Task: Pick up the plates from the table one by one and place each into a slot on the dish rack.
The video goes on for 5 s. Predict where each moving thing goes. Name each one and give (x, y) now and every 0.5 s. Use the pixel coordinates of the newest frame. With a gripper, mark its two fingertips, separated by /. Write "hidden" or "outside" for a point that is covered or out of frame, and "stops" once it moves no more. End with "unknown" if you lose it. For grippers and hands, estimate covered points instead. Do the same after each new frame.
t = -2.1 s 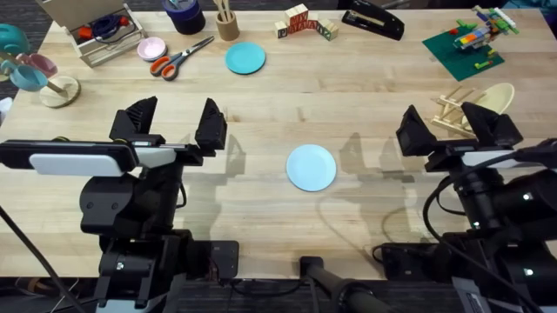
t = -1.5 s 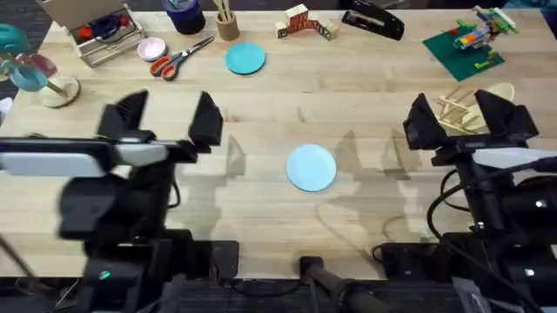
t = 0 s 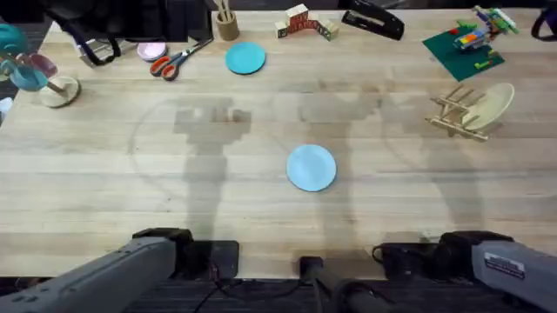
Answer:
robot's left gripper: (138, 33)/(195, 31) (161, 6)/(161, 6) outside (215, 7)/(215, 7) (227, 29)/(227, 29) (234, 35)/(234, 35) (237, 50)/(237, 50) stops
robot's right gripper: outside outside outside outside outside outside outside outside outside outside (367, 8)/(409, 9)

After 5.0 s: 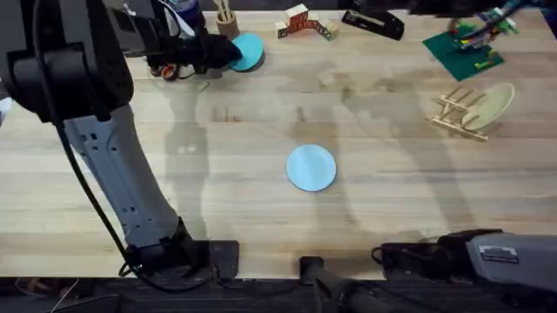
teal plate: (245, 52) (245, 52) (245, 52) (245, 52) (245, 52) (245, 52) (245, 52) (243, 51) (246, 51) (262, 36) (311, 22)
robot's left gripper: (239, 53)/(239, 53) (239, 53)/(239, 53) (239, 53)/(239, 53) (239, 53)/(239, 53) (239, 53)/(239, 53) (239, 54)/(239, 54) (239, 54)/(239, 54) (239, 54)/(239, 54) (239, 54)/(239, 54) (230, 51)/(230, 51) (235, 33)/(235, 33)
robot's right gripper: (367, 8)/(409, 9) (294, 16)/(329, 22) (270, 26)/(301, 37) (245, 14)/(276, 26) (245, 36)/(274, 47) (239, 40)/(267, 52) (246, 42)/(260, 49) (257, 46)/(257, 46) (258, 48)/(258, 48) (274, 26)/(274, 26) (319, 7)/(319, 7)

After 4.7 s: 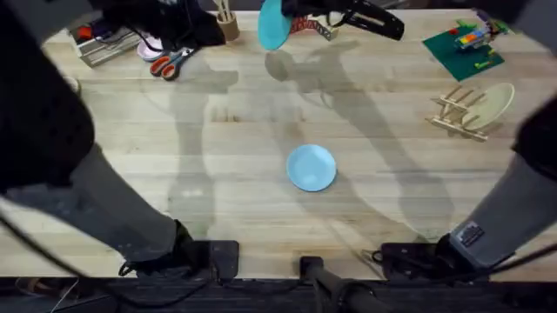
teal plate: (275, 22) (335, 22) (405, 46) (465, 43) (522, 37) (548, 88) (555, 118) (555, 97) (541, 82) (520, 84) (507, 87)
robot's left gripper: (222, 39)/(222, 38) (243, 36)/(243, 36) (238, 46)/(238, 46) (212, 43)/(261, 55) stops
robot's right gripper: (289, 12)/(289, 12) (352, 9)/(352, 9) (430, 27)/(430, 27) (496, 30)/(496, 30) outside outside outside outside outside (547, 69)/(547, 69) (527, 72)/(527, 72)

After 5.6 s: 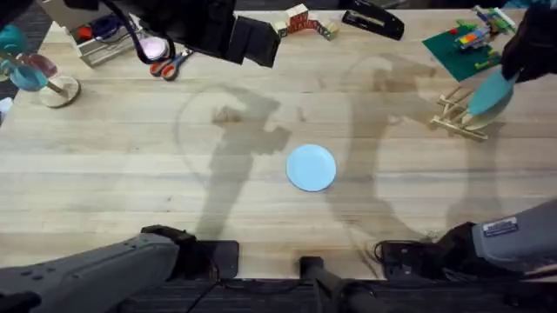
teal plate: (492, 90) (487, 95) (482, 99) (477, 103) stops
robot's left gripper: (212, 42)/(261, 55) (212, 42)/(261, 55) (212, 42)/(261, 55) (212, 42)/(261, 55) (212, 42)/(261, 55) (212, 43)/(261, 55) (212, 43)/(261, 56) (226, 63)/(240, 65) (260, 85)/(260, 85) (284, 121)/(284, 121) (290, 142)/(290, 142)
robot's right gripper: (516, 76)/(516, 76) (509, 81)/(509, 81) (504, 84)/(504, 84) (500, 83)/(508, 85) (502, 85)/(513, 87) (493, 46)/outside (478, 46)/(546, 52) (432, 83)/(481, 87) (431, 83)/(479, 87) (431, 85)/(479, 89) (430, 88)/(479, 93)

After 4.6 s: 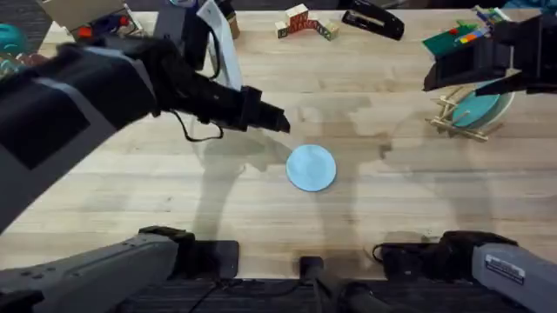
robot's left gripper: (286, 125)/(287, 125) (291, 145)/(291, 145) (299, 156)/(299, 156) (300, 158)/(300, 158) (302, 164)/(302, 164) stops
robot's right gripper: (431, 85)/(479, 90) (430, 88)/(479, 93) (430, 88)/(479, 93) (430, 88)/(479, 93) (430, 88)/(479, 93) (428, 90)/(475, 95) (388, 115)/(421, 122) (356, 132)/(384, 136) (334, 141)/(362, 144) (319, 147)/(346, 149) (312, 149)/(338, 153)

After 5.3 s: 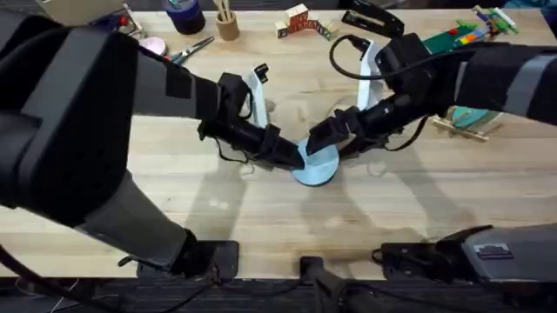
light blue plate: (315, 161) (315, 161) (313, 161) (313, 161) (333, 146) (356, 128) (399, 104) (453, 93) (507, 90) (537, 97) (555, 103)
robot's left gripper: (302, 164)/(302, 164) (302, 164)/(302, 164) (302, 164)/(302, 164) (302, 164)/(302, 164) (297, 156)/(297, 156) (275, 105)/(275, 105) (244, 76)/(244, 76) (216, 67)/(262, 83) stops
robot's right gripper: (310, 152)/(336, 154) (312, 154)/(330, 156) (322, 157)/(322, 157) (321, 157)/(322, 157) (334, 156)/(334, 156) (365, 123)/(365, 123) (411, 100)/(411, 100) (465, 84)/(465, 84) (534, 80)/(534, 80) outside outside

